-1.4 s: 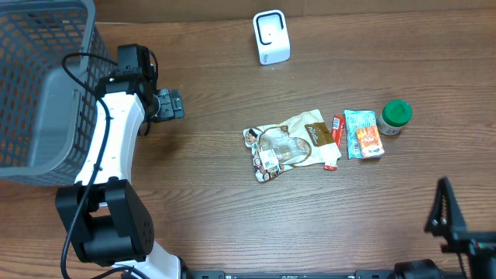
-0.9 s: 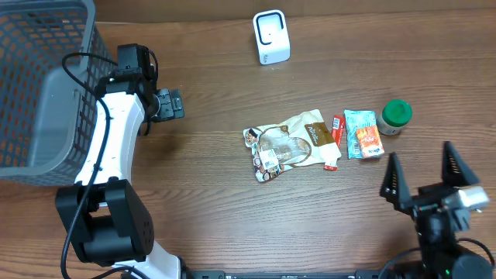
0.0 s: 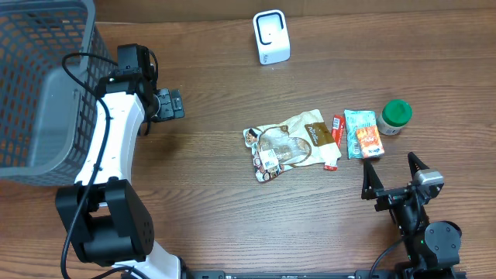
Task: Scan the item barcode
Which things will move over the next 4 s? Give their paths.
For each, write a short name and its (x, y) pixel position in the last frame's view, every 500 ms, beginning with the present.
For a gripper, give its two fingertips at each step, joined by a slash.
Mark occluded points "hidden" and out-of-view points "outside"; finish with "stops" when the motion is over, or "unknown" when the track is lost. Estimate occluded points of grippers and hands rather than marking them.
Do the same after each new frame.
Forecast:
robot's left gripper: (139, 118)/(176, 110) (139, 118)/(176, 110) (100, 97)/(147, 84) (60, 181)/(122, 165) (99, 183)/(152, 177) (123, 152)/(169, 151) (146, 160)/(185, 156) (152, 166)/(189, 161) (152, 166)/(189, 161)

